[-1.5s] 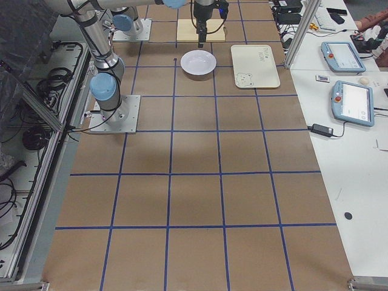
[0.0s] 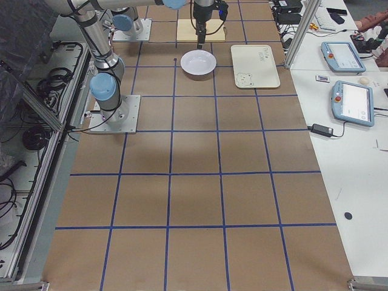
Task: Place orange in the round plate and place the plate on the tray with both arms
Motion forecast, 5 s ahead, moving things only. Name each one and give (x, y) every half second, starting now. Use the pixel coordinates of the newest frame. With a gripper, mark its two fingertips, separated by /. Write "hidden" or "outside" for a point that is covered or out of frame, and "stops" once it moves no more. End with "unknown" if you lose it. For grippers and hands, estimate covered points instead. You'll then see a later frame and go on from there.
orange: hidden hidden hidden hidden hidden hidden (201, 25) (202, 25) (204, 24) (205, 25) (199, 38)
robot's left gripper: outside outside outside outside (205, 7)/(205, 15) (199, 16)/(200, 24) (199, 21)/(199, 29) (200, 25)/(200, 31) (202, 23)/(202, 29) (202, 23)/(204, 29) (196, 36)/(200, 42)
robot's right gripper: (198, 36)/(200, 48) (198, 36)/(199, 48) (199, 36)/(199, 48) (199, 36)/(199, 48) (199, 36)/(200, 49) (203, 49)/(204, 62) (201, 58)/(201, 73) (200, 65)/(200, 79) (204, 67)/(204, 81) (206, 65)/(206, 79) (207, 67)/(207, 80)

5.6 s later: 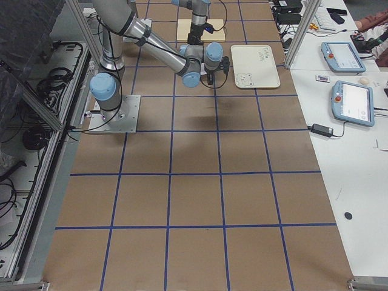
white round plate: (198, 62) (198, 62) (198, 62) (198, 62) (198, 62) (198, 62) (199, 61) (199, 60) (200, 59) (203, 58) (214, 49)
robot's left gripper: (191, 54)/(196, 58) (190, 60)/(196, 65) (194, 51)/(200, 57) (195, 18)/(198, 25) outside outside stops
robot's right gripper: (209, 68)/(209, 82) (208, 69)/(209, 83) (208, 69)/(209, 83) (207, 66)/(207, 80) (204, 66)/(204, 80) (201, 66)/(202, 78) (200, 68)/(201, 77) (201, 71)/(202, 72) (204, 68)/(204, 70) (208, 66)/(208, 67) (218, 58)/(218, 59)

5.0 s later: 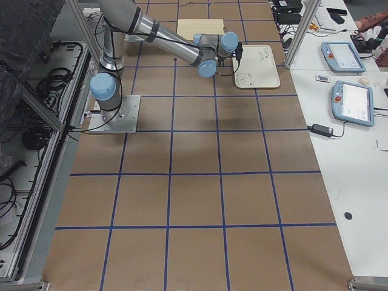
white round plate: (215, 49) (228, 47) (237, 51) (245, 56) (250, 60) (252, 63) stops
robot's right gripper: (219, 58)/(219, 59) (229, 57)/(229, 58) (238, 62)/(238, 63) (246, 68)/(246, 69) (251, 71)/(251, 72) (252, 72)/(252, 73) (252, 73)/(252, 74) (253, 70)/(252, 80) (255, 70)/(255, 82) (250, 62)/(251, 76) (231, 48)/(231, 62)

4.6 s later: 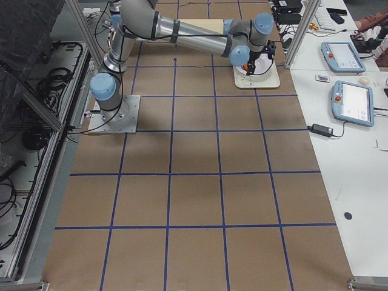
robot's right gripper: (247, 60)/(248, 74) (226, 45)/(226, 59) (211, 33)/(209, 46) (208, 32)/(206, 45) (207, 32)/(205, 45) (206, 34)/(202, 46) (205, 35)/(202, 47) stops

